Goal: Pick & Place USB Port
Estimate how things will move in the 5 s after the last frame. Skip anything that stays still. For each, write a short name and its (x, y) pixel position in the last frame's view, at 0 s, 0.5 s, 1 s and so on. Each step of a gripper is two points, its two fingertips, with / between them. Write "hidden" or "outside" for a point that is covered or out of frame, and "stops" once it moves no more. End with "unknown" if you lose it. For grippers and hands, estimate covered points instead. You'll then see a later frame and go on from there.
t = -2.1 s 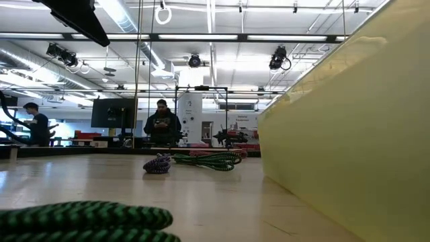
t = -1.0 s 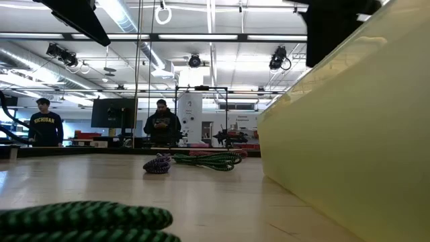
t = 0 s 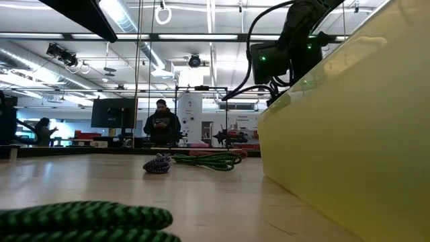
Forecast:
black coiled USB cable: hidden hidden hidden hidden hidden hidden (267, 75) (307, 35) hidden hidden hidden
robot's left gripper: (116, 41)/(112, 39) (118, 40)/(114, 39) (119, 40)/(116, 39) (118, 41)/(115, 39) (118, 41)/(115, 39) (120, 39)/(118, 38) (125, 41)/(123, 40) (123, 43)/(121, 42) (119, 46)/(117, 43) stops
robot's right gripper: (316, 151)/(319, 148) (306, 153)/(310, 153) (301, 151)/(306, 153) (300, 153)/(304, 153) (300, 158)/(304, 158) (310, 165)/(311, 164) (270, 121)/(271, 122) (292, 41)/(293, 43) outside/(376, 0) (425, 31)/(424, 68) (318, 80)/(330, 90)

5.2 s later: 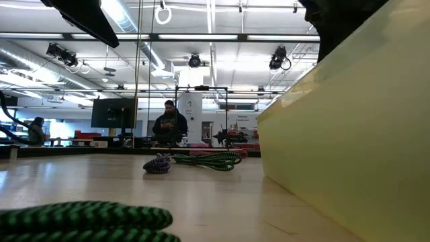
robot's left gripper: (117, 46)/(116, 43) (115, 44)/(113, 41) (106, 38)/(103, 33) (106, 35)/(103, 31) (104, 56)/(101, 55) (108, 54)/(105, 53) stops
robot's right gripper: (315, 83)/(325, 88) (335, 96)/(344, 96) (365, 126)/(378, 123) (368, 147)/(393, 142) (372, 165)/(396, 162) (379, 170)/(381, 170) (344, 120)/(346, 120) (347, 38)/(349, 40) outside outside (408, 40)/(410, 66)

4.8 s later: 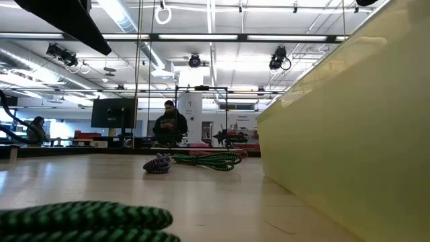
robot's left gripper: (110, 53)/(107, 51) (109, 54)/(105, 53) (119, 57)/(116, 56) (121, 57)/(118, 57) (125, 55)/(122, 55) (126, 54)/(124, 54) (135, 58)/(135, 59) (143, 66)/(144, 68) (147, 70)/(149, 71) (149, 72)/(152, 74) (150, 84)/(151, 87)
robot's right gripper: (421, 38)/(424, 61) (326, 51)/(332, 70) (278, 85)/(288, 87) (292, 112)/(302, 111) (297, 118)/(307, 118) (322, 126)/(333, 123) (328, 137)/(337, 135) (326, 141)/(333, 140) (327, 147)/(334, 146) (323, 142)/(329, 141) (319, 135)/(321, 134)

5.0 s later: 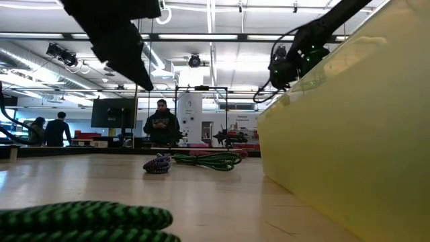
robot's left gripper: (150, 84)/(151, 87) (147, 94)/(148, 99) (151, 95)/(152, 99) (158, 97)/(160, 101) (160, 97)/(161, 101) (162, 99)/(164, 103) (162, 100)/(163, 103) (162, 100)/(163, 104) (163, 100)/(164, 104) (164, 101)/(165, 104) (169, 101)/(171, 104)
robot's right gripper: (319, 135)/(321, 134) (328, 141)/(330, 137) (331, 143)/(335, 140) (320, 146)/(327, 143) (323, 146)/(330, 145) (306, 130)/(313, 133) (294, 141)/(300, 141) (289, 138)/(296, 138) (308, 134)/(315, 134) (322, 140)/(330, 139) (322, 146)/(330, 144)

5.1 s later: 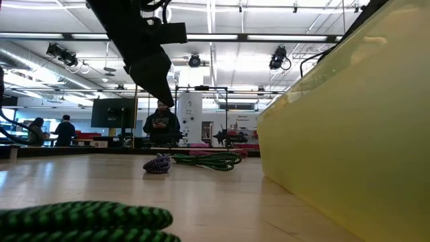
robot's left gripper: (169, 102)/(171, 105) (170, 102)/(172, 106) (170, 102)/(172, 105) (171, 103)/(172, 106) (171, 103)/(173, 106) (172, 103)/(173, 106) (172, 106)/(173, 109) (174, 110)/(175, 114) (175, 109)/(176, 113) (169, 110)/(170, 115) (167, 109)/(167, 114)
robot's right gripper: (321, 146)/(329, 144) (324, 145)/(331, 144) (316, 141)/(324, 143) (300, 149)/(309, 150) (312, 144)/(320, 144) (325, 149)/(332, 146) (332, 156)/(336, 154) (328, 146)/(328, 146) (301, 122)/(301, 122) (294, 86)/(294, 86) (344, 68)/(344, 68)

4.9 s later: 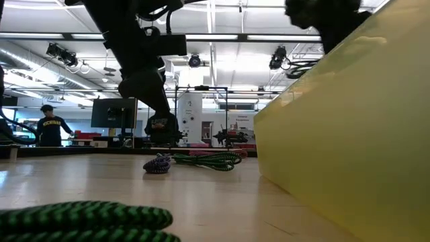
black coiled USB cable: (318, 69) (362, 23) (382, 7) hidden hidden hidden hidden hidden hidden hidden hidden
robot's right gripper: (326, 64)/(326, 64) outside outside outside (343, 108)/(348, 107) (294, 115)/(300, 114) (288, 123)/(299, 122) (292, 139)/(304, 138) (303, 156)/(316, 155) (307, 159)/(309, 159) (308, 147)/(309, 147)

